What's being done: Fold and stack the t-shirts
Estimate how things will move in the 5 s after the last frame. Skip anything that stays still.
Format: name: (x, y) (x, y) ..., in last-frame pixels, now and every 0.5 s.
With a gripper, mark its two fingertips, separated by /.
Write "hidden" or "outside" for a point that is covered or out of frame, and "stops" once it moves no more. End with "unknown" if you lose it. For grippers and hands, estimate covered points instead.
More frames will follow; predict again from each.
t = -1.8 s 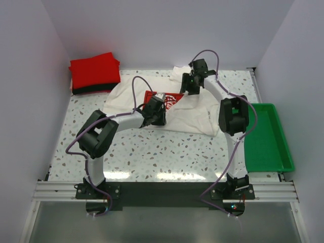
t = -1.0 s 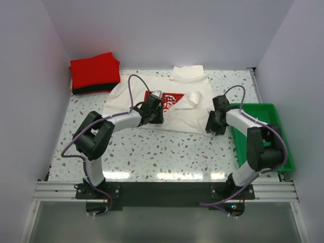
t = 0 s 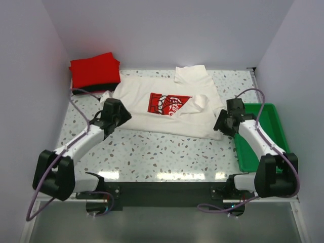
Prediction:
white t-shirt with red logo: (168, 103) (168, 103) (168, 103) (166, 105) (163, 109) (163, 116) (164, 123) (164, 127) stops
robot's left gripper: (123, 119)/(130, 114) (105, 134)/(111, 126) (107, 125)/(110, 120) (106, 126)/(106, 126) (100, 129)/(100, 129) (94, 139)/(94, 139) (92, 146)/(99, 134) (120, 131)/(129, 125) (123, 118)/(134, 116) (123, 120)/(135, 119) (124, 121)/(135, 119)
robot's right gripper: (215, 129)/(223, 133) (207, 129)/(215, 133) (206, 135)/(214, 140) (210, 137)/(219, 144) (211, 136)/(211, 136) (219, 139)/(219, 139) (216, 144)/(227, 153) (196, 124)/(204, 125) (186, 118)/(191, 117) (185, 123)/(189, 122) (186, 125)/(190, 124)

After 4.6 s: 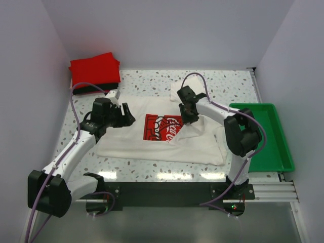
robot's left gripper: (124, 120)/(135, 119) (124, 121)/(135, 120) (124, 121)/(135, 120) (124, 121)/(135, 120) (124, 122)/(135, 120) (121, 115)/(132, 112) (108, 98)/(114, 94) (108, 95)/(114, 91) (111, 94)/(115, 90) (112, 94)/(114, 93) (113, 93)/(113, 93)
robot's right gripper: (186, 123)/(190, 123) (186, 125)/(188, 125) (184, 125)/(185, 125) (181, 121)/(181, 121) (177, 116)/(178, 116) (175, 112)/(185, 112) (188, 80)/(197, 83) (188, 83)/(197, 85) (191, 84)/(199, 87) (195, 86)/(203, 89) (199, 83)/(207, 87)

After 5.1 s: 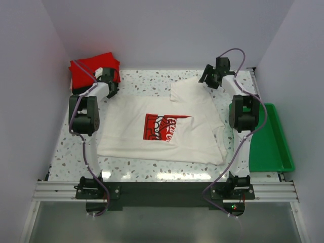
white t-shirt with red logo: (164, 127) (164, 127) (164, 127) (164, 127) (164, 127) (164, 127) (164, 126) (164, 126) (164, 125) (163, 120) (163, 119)
robot's left gripper: (113, 94)/(113, 94) (112, 93)/(112, 93) (113, 93)/(113, 93) (113, 93)/(113, 93) (113, 92)/(113, 92) (113, 93)/(113, 93) (113, 93)/(113, 93) (113, 93)/(113, 93) (112, 92)/(112, 92) (111, 88)/(111, 88) (108, 87)/(108, 87)
robot's right gripper: (200, 81)/(208, 85) (196, 74)/(203, 77) (192, 79)/(198, 80) (195, 80)/(195, 80) (193, 81)/(200, 82) (194, 82)/(204, 82) (193, 83)/(201, 84) (195, 84)/(201, 85) (198, 84)/(198, 84) (199, 72)/(199, 72) (204, 75)/(204, 75)

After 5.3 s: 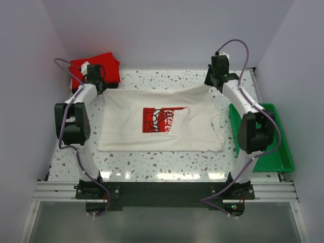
white t-shirt with red logo: (162, 120) (162, 125) (161, 128) stops
robot's left gripper: (104, 87)/(104, 87) (103, 100)/(103, 100) (102, 109)/(102, 109) (102, 115)/(102, 115) (102, 123)/(102, 123) (102, 125)/(102, 125) (103, 119)/(107, 115) (126, 119)/(131, 115) (130, 120)/(135, 117) stops
robot's right gripper: (209, 81)/(209, 81) (210, 105)/(210, 105) (213, 112)/(213, 112) (210, 126)/(210, 126) (210, 131)/(210, 131) (209, 136)/(211, 136) (201, 121)/(211, 124) (193, 115)/(202, 117) (193, 118)/(196, 118) (193, 113)/(198, 114) (193, 113)/(198, 114)

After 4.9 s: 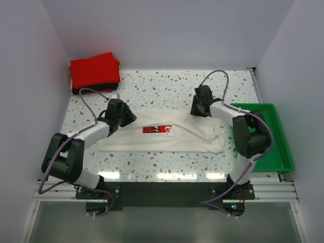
robot's right gripper: (193, 113)/(198, 114) (195, 116)/(195, 116) (191, 119)/(191, 119) (189, 114)/(196, 115) (193, 115)/(199, 116) (196, 115)/(196, 116) (197, 115)/(197, 115) (194, 125)/(194, 125) (184, 136)/(185, 136) (181, 141)/(181, 141) (174, 140)/(182, 140)

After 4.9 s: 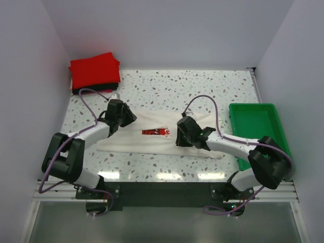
white t-shirt with red logo: (161, 133) (161, 133) (161, 133) (161, 133) (162, 133) (163, 132) (163, 130) (162, 125) (168, 127) stops
robot's left gripper: (131, 120)/(136, 117) (147, 125)/(153, 123) (169, 146)/(176, 146) (176, 146)/(182, 147) (174, 145)/(175, 145) (169, 146)/(173, 146) (157, 133)/(161, 133) (147, 137)/(150, 137) (164, 146)/(167, 146) (156, 133)/(160, 132) (146, 150)/(146, 150)
robot's right gripper: (176, 142)/(181, 143) (189, 132)/(197, 133) (200, 135)/(209, 137) (201, 138)/(209, 140) (201, 138)/(209, 140) (207, 129)/(214, 132) (205, 123)/(212, 126) (197, 98)/(203, 101) (186, 87)/(197, 90) (192, 88)/(205, 92) (193, 108)/(199, 109)

